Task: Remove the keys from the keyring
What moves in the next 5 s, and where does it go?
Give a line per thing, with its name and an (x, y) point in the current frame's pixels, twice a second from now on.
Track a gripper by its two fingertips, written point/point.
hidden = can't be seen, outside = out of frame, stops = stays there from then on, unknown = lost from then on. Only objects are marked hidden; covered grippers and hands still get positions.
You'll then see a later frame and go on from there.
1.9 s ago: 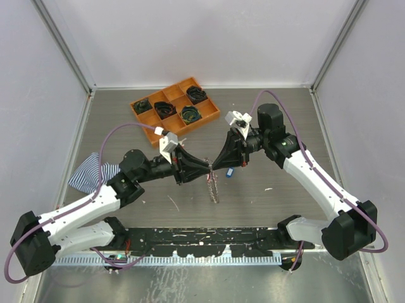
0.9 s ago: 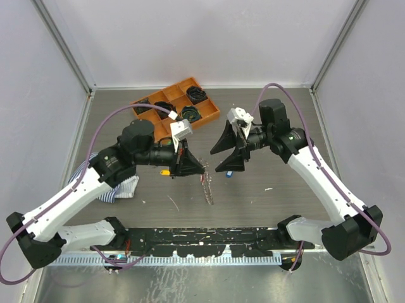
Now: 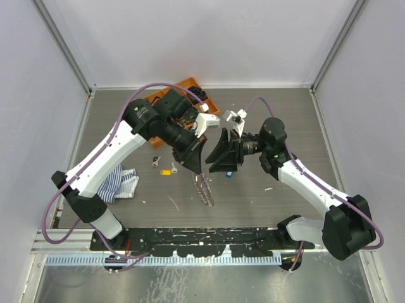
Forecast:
large metal keyring with small loops: (202, 186) (205, 185) (206, 184) (209, 188) (206, 177) (210, 182) (209, 179) stops
key with red tag: (197, 176) (197, 176) (199, 175) (204, 180) (208, 173) stops
robot's left gripper: (200, 172)/(201, 172) (202, 172)/(202, 173) (203, 172)/(203, 172) (203, 169)/(206, 173) (191, 162)/(195, 167) (199, 155)/(202, 159) (203, 162)/(205, 165) (205, 167)/(205, 168) (205, 171)/(205, 171) (204, 171)/(206, 175) (203, 163)/(205, 167)
robot's right gripper: (209, 169)/(205, 161) (206, 170)/(203, 165) (204, 171)/(203, 170) (206, 171)/(206, 171) (208, 166)/(208, 166) stops

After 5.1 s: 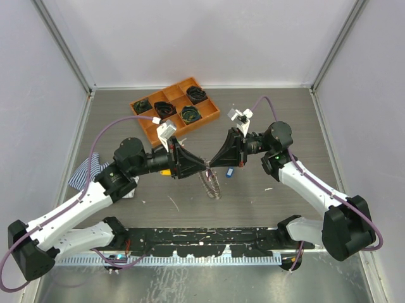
large metal keyring with small loops: (209, 179) (211, 179) (212, 180) (209, 186) (209, 187) (208, 186) (206, 183) (205, 173) (207, 173) stops
key with red tag: (208, 172) (208, 174) (207, 176) (205, 182) (205, 183) (204, 181) (204, 177) (203, 167) (204, 167) stops
robot's left gripper: (204, 162)/(206, 166) (208, 163)/(209, 165) (208, 168)/(208, 168) (207, 173)/(208, 173) (206, 174)/(206, 175) (205, 175)/(206, 176) (196, 163)/(199, 168) (195, 152)/(198, 157) (200, 153)/(200, 158) (204, 158)/(204, 162) (205, 160)/(205, 161)
robot's right gripper: (209, 163)/(209, 163) (209, 163)/(209, 163) (210, 166)/(209, 163) (210, 171)/(208, 165) (209, 175)/(207, 171) (206, 176)/(206, 175) (207, 169)/(207, 169) (208, 158)/(208, 158) stops

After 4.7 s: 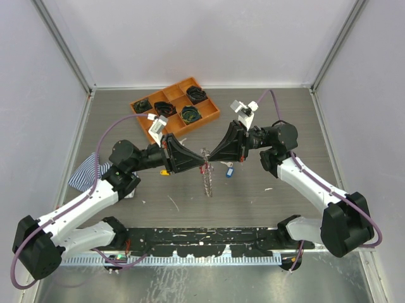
large metal keyring with small loops: (207, 173) (209, 171) (211, 166) (211, 166) (211, 168) (211, 169) (210, 170) (210, 171) (211, 173) (211, 175) (210, 179)
key with red tag: (203, 167) (208, 170) (214, 165) (211, 162) (208, 161) (209, 162) (209, 163) (209, 165) (209, 166) (209, 168) (208, 172)

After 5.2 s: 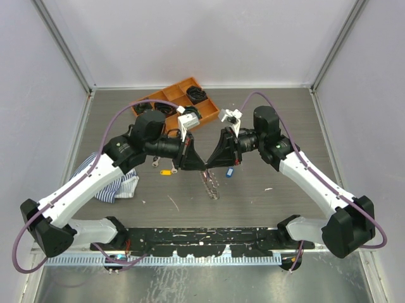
large metal keyring with small loops: (209, 181) (208, 182) (207, 179) (208, 177) (210, 174) (212, 172) (211, 171) (211, 171) (218, 163) (238, 152) (256, 150)
key with red tag: (208, 174) (206, 175) (206, 172) (206, 170) (207, 167) (208, 164) (209, 165) (211, 165) (208, 171) (207, 176) (215, 167)
key with blue tag: hidden hidden hidden hidden hidden (209, 165) (210, 165) (212, 164) (218, 156) (240, 145) (257, 141)
robot's left gripper: (206, 167)/(206, 167) (205, 168)/(205, 168) (191, 160)/(194, 168) (197, 152)/(199, 157) (198, 155)/(199, 163) (205, 156)/(205, 166) (208, 160)/(207, 165) (208, 162)/(208, 163) (204, 167)/(205, 167) (208, 173)/(208, 173) (203, 165)/(212, 163)
robot's right gripper: (206, 166)/(205, 165) (205, 167)/(205, 167) (206, 165)/(206, 165) (208, 159)/(208, 159) (210, 156)/(210, 156) (210, 155)/(210, 155) (210, 155)/(210, 155) (210, 154)/(210, 154) (217, 148)/(217, 148) (245, 138)/(245, 138) (262, 136)/(262, 136)

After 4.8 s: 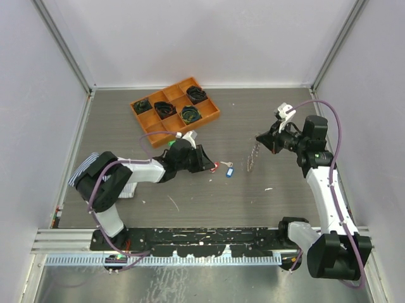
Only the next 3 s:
large metal keyring with small loops: (254, 155) (258, 140) (249, 136) (240, 132) stops
key with blue tag: (257, 146) (257, 130) (246, 128) (236, 127) stops
robot's left gripper: (209, 167)/(214, 165) (174, 149)/(191, 151) (160, 155)/(179, 161) (151, 113)/(173, 122) (143, 116)/(165, 127) (141, 118)/(162, 129) (143, 119)/(165, 131)
robot's right gripper: (258, 137)/(258, 137) (255, 124)/(255, 124) (237, 111)/(253, 101) (277, 77)/(306, 71) (282, 75)/(309, 75) stops

